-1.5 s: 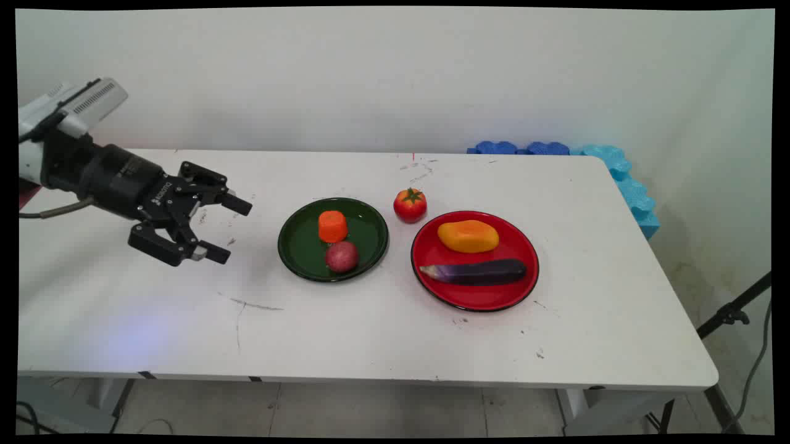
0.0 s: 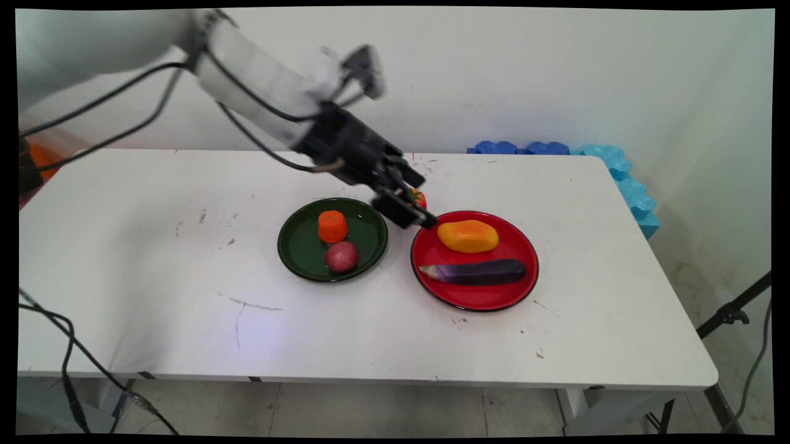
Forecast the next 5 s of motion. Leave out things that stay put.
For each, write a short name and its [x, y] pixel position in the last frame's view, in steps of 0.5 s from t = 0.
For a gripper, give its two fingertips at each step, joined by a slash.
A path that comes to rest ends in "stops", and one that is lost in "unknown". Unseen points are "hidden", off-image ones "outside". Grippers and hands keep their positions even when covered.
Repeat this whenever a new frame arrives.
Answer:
purple eggplant: [475, 273] [475, 273] [475, 273] [475, 273] [476, 272] [479, 269] [473, 248] [445, 248] [403, 273] [389, 303] [387, 323]
black two-finger gripper: [434, 223]/[423, 181] [471, 256]/[458, 216] [489, 274]/[481, 237] [500, 283]/[492, 252] [504, 284]/[497, 260] [503, 275]/[497, 256] [501, 252]/[495, 234] [472, 251]/[469, 233] [425, 279]/[427, 258] [408, 312]/[412, 290] [404, 332]/[410, 310]

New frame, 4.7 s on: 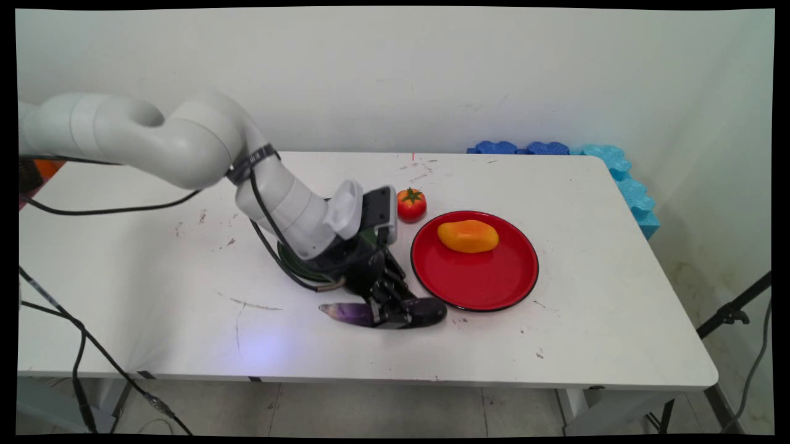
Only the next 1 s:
purple eggplant: [385, 313] [387, 327] [388, 336]
black two-finger gripper: [404, 323]/[409, 301] [404, 336]/[411, 314] [409, 350]/[415, 315]

